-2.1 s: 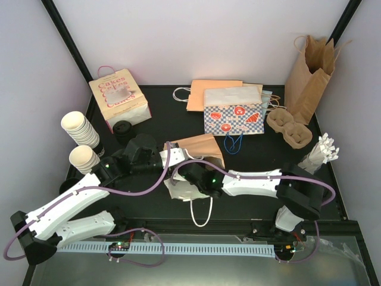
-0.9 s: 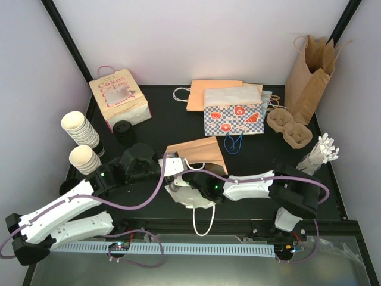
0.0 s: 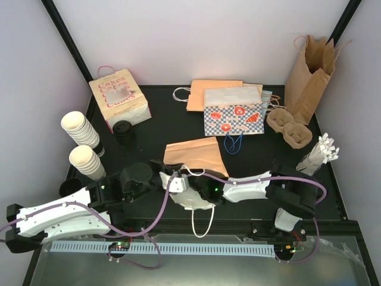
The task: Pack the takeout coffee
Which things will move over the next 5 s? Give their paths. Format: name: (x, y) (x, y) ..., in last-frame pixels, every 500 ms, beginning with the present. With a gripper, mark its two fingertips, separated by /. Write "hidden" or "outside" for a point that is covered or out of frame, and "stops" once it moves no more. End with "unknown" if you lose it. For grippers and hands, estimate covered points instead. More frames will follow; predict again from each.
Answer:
orange paper bag with white handles: (195, 173) (193, 171) (197, 172) (202, 178) (200, 176) (197, 172) (188, 171) (185, 155) (177, 141) (178, 134) (178, 127)
brown pulp cup carrier: hidden hidden hidden (202, 178) (200, 175) (195, 170) (189, 164) (182, 153) (177, 147) (178, 143) (179, 139)
left gripper: (181, 165)/(180, 170) (179, 167)/(179, 171) (180, 167)/(180, 171) (180, 166)/(179, 170) (179, 163)/(179, 168) (176, 159)/(176, 163) (171, 153)/(172, 157) (166, 137)/(167, 141) (157, 122)/(159, 125) (157, 119)/(159, 123) (158, 116)/(159, 121)
right gripper: (184, 163)/(180, 169) (182, 160)/(177, 166) (186, 161)/(182, 167) (192, 167)/(189, 173) (191, 163)/(189, 170) (188, 160)/(188, 173) (207, 135)/(206, 152) (218, 117)/(227, 141) (221, 115)/(222, 137) (222, 119)/(223, 139) (224, 122)/(224, 141)

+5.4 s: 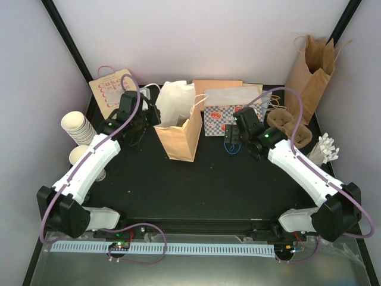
left gripper: (158, 114)/(159, 119) (157, 111)/(158, 122) (152, 112)/(151, 128) (132, 130)/(134, 149) (133, 136)/(136, 155) (136, 136)/(139, 154) (126, 128)/(128, 145) (105, 109)/(108, 126) (92, 101)/(96, 118) (89, 104)/(92, 121) (90, 106)/(91, 122)
right gripper: (226, 125)/(225, 143) (227, 124)/(226, 142) (229, 122)/(227, 140) (229, 121)/(228, 140) (228, 123)/(227, 142) (228, 125)/(227, 144) (228, 127)/(226, 145) (226, 131)/(225, 149) stops

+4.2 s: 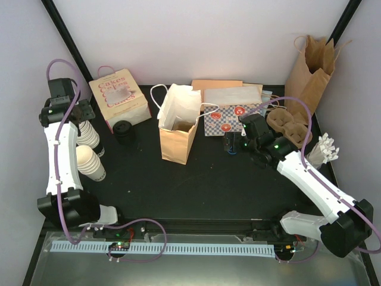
black paper cup with white interior: hidden hidden hidden (76, 122) (73, 118) hidden (130, 133) (141, 153) (156, 171) (170, 171) (176, 172)
left gripper: (90, 102)/(93, 119) (88, 105)/(91, 122) (89, 106)/(91, 122) (87, 103)/(89, 119) (79, 95)/(84, 113) (76, 92)/(82, 113) (117, 116)/(119, 138) (141, 143)/(140, 164) (158, 163)/(155, 182) (175, 166)/(169, 186) (183, 168)/(178, 188)
right gripper: (224, 133)/(224, 151) (224, 133)/(224, 151) (224, 133)/(224, 151) (224, 134)/(224, 152) (224, 134)/(224, 153) (223, 134)/(224, 153) (223, 134)/(224, 153) (224, 140)/(224, 157) (223, 144)/(223, 161) stops

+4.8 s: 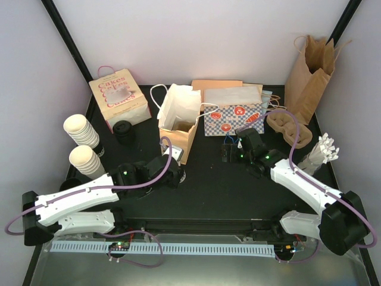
black paper cup with white interior: (176, 171) (177, 174) (179, 176) stops
left gripper: (181, 167)/(176, 187) (186, 170)/(181, 189) (191, 172)/(185, 191) (193, 173)/(187, 192) (183, 169)/(179, 188) (163, 159)/(161, 178) (148, 144)/(149, 162) (136, 123)/(140, 139) (133, 116)/(134, 132) (132, 115)/(130, 131) (132, 115)/(128, 131)
right gripper: (221, 145)/(222, 161) (222, 146)/(222, 163) (222, 147)/(223, 164) (223, 147)/(223, 164) (223, 147)/(224, 164) (224, 147)/(224, 164) (223, 147)/(224, 164) (223, 155)/(225, 171) stops

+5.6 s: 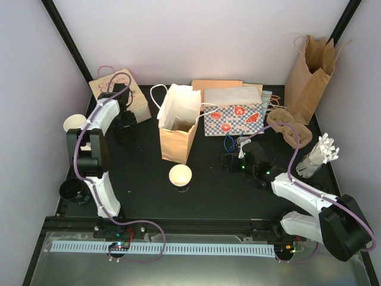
black plastic lid: (122, 128) (122, 128) (121, 127) (126, 131) (144, 148) (165, 164) (178, 174) stops
left gripper: (132, 116)/(127, 131) (132, 117)/(127, 132) (130, 114)/(127, 130) (133, 121)/(133, 138) (148, 141)/(148, 161) (167, 159)/(163, 179) (181, 171)/(174, 190) (184, 171)/(177, 190) (188, 170)/(179, 189) stops

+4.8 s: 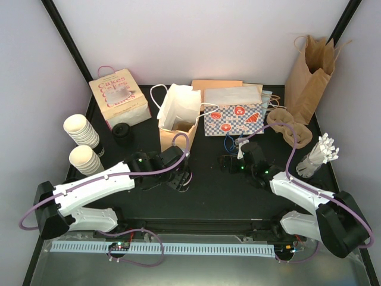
right gripper: (218, 157)/(221, 172) (218, 157)/(221, 172) (218, 148)/(220, 163) (210, 152)/(215, 163) (207, 157)/(214, 167) (202, 163)/(211, 172) (198, 169)/(209, 176) (195, 170)/(204, 176) stops

